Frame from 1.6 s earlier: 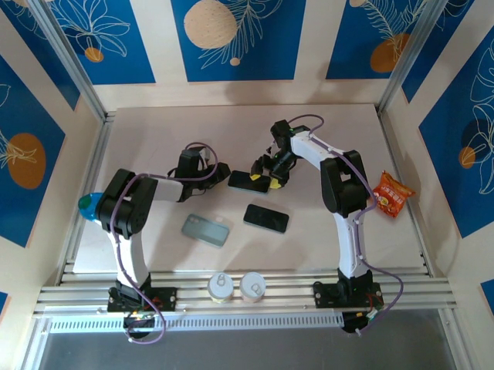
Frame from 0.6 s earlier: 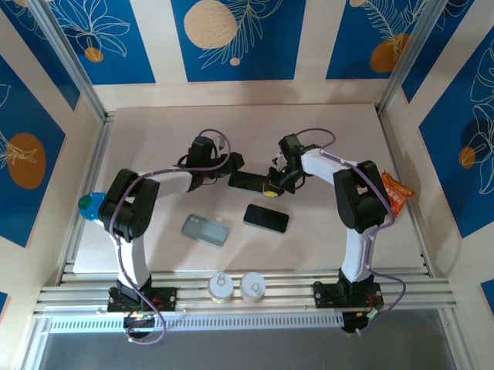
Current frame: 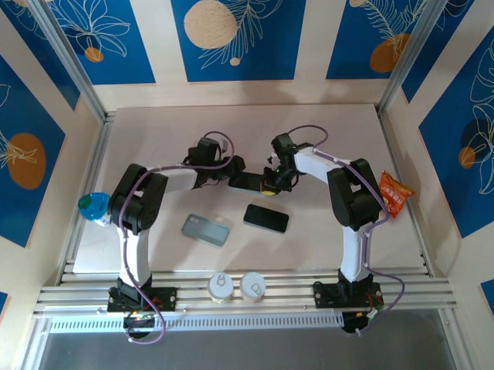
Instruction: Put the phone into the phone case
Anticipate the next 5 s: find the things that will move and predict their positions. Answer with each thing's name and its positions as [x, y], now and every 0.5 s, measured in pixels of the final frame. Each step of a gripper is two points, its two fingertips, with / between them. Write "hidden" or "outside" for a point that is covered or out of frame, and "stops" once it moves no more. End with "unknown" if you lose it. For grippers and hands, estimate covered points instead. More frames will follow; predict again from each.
robot's left gripper: [237, 170]/[245, 166] [236, 171]/[245, 168] [236, 171]/[244, 168] [235, 172]/[244, 168] [235, 171]/[244, 168] [235, 172]/[243, 169] [235, 172]/[243, 169] [234, 172]/[243, 168] [234, 173]/[242, 170] [231, 174]/[240, 170] [228, 176]/[238, 172]
robot's right gripper: [264, 193]/[264, 193] [262, 195]/[262, 195] [262, 197]/[262, 197] [260, 198]/[260, 198] [260, 198]/[260, 198] [267, 181]/[267, 181] [268, 191]/[268, 191] [267, 194]/[267, 194] [267, 194]/[267, 194] [268, 177]/[268, 177] [268, 181]/[268, 181]

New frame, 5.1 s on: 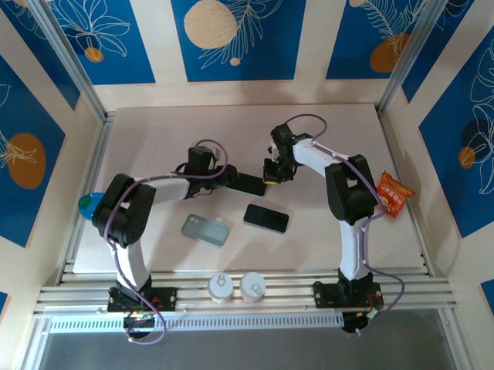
black phone in dark case: [246, 183] [245, 183] [243, 183] [234, 179] [233, 179] [233, 178] [228, 167] [222, 160] stops
robot's left gripper: [228, 179]/[237, 175] [228, 181]/[238, 177] [230, 175]/[239, 171] [227, 164]/[236, 160] [212, 167]/[222, 163] [197, 174]/[207, 168] [188, 179]/[197, 173] [182, 181]/[193, 175] [180, 183]/[191, 177] stops
robot's right gripper: [267, 182]/[267, 182] [265, 184]/[265, 184] [263, 187]/[263, 187] [251, 188]/[251, 188] [238, 186]/[238, 186] [237, 186]/[237, 186] [231, 173]/[231, 173] [223, 166]/[223, 166] [229, 163]/[229, 163] [238, 165]/[238, 165] [238, 171]/[238, 171]

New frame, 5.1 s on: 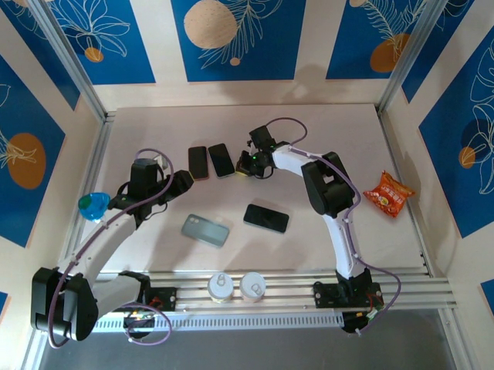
light blue phone case: [205, 230] [205, 230] [205, 230] [205, 230] [207, 229] [209, 225] [211, 221] stops
robot's left gripper: [179, 185]/[190, 178] [179, 185]/[190, 178] [181, 211]/[192, 206] [198, 232]/[206, 230] [205, 233]/[213, 231] [209, 223]/[216, 221] [205, 217]/[212, 215] [201, 207]/[210, 205] [199, 209]/[208, 207] stops
robot's right gripper: [237, 171]/[237, 171] [233, 174]/[233, 174] [246, 178]/[256, 179] [253, 221]/[272, 210] [257, 228]/[276, 209] [258, 224]/[276, 207] [255, 227]/[273, 209] [255, 217]/[270, 207] [251, 217]/[271, 207] [253, 221]/[271, 206] [256, 223]/[274, 208]

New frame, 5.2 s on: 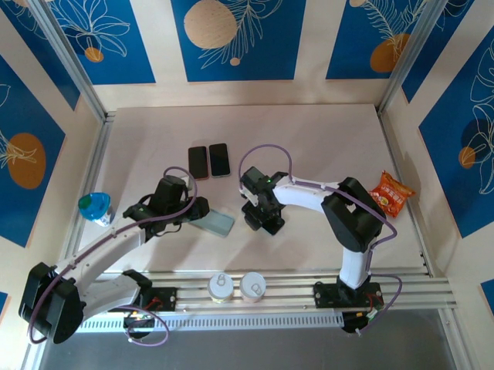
black phone: [264, 216] [262, 212] [258, 208] [254, 208] [253, 207] [253, 207] [248, 203] [243, 192] [240, 181] stops
robot's left gripper: [197, 208]/[206, 206] [199, 212]/[211, 210] [219, 206]/[232, 203] [229, 200]/[240, 198] [235, 199]/[242, 197] [239, 197]/[242, 196] [239, 194]/[241, 194] [229, 177]/[231, 176] [225, 175]/[226, 174] stops
robot's right gripper: [256, 223]/[272, 209] [259, 219]/[270, 209] [251, 211]/[263, 200] [248, 215]/[259, 203] [247, 214]/[258, 202] [247, 214]/[258, 203] [244, 213]/[260, 199] [259, 197]/[273, 198] [259, 184]/[266, 189] [254, 183]/[258, 188] [250, 182]/[251, 184]

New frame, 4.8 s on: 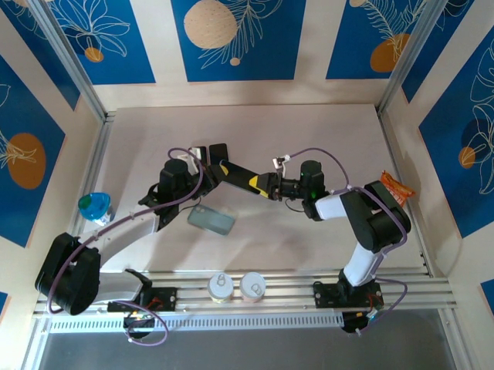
black phone: [240, 177] [238, 176] [234, 181] [243, 189] [267, 185] [272, 193] [276, 192] [264, 199] [245, 206] [228, 210] [223, 211]
light blue phone case: [211, 220] [211, 220] [211, 220] [211, 220] [211, 221] [212, 220] [218, 218] [222, 217] stops
robot's left gripper: [225, 171]/[226, 170] [220, 172]/[221, 171] [211, 182]/[217, 178] [203, 185]/[212, 181] [210, 207]/[214, 205] [225, 225]/[225, 225] [239, 219]/[240, 219] [237, 202]/[237, 202] [189, 207]/[191, 206] [192, 215]/[194, 214] [195, 217]/[196, 217]
robot's right gripper: [250, 182]/[252, 186] [250, 181]/[251, 182] [247, 184]/[247, 184] [253, 190]/[254, 191] [280, 187]/[281, 187] [284, 195]/[285, 195] [289, 194]/[290, 194] [282, 199]/[283, 199] [251, 204]/[252, 204] [235, 209]/[236, 210] [232, 208]/[233, 209]

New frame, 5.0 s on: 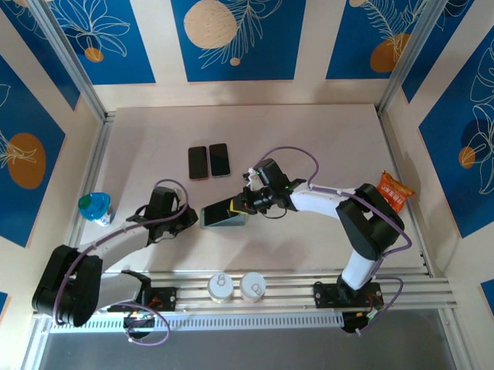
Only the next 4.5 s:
robot's left gripper: [195, 217]/[196, 217] [195, 223]/[195, 222] [196, 223]/[197, 223] [196, 223]/[197, 223] [196, 222]/[196, 222] [195, 221]/[195, 221] [193, 218]/[193, 218] [193, 215]/[194, 215] [198, 213]/[198, 213] [206, 209]/[207, 209]
robot's right gripper: [232, 208]/[233, 209] [231, 209]/[232, 209] [228, 209]/[229, 209] [227, 209]/[228, 209] [227, 209]/[231, 210] [222, 210]/[235, 211] [221, 210]/[238, 211] [222, 205]/[240, 206] [240, 201]/[240, 201] [241, 207]/[241, 207]

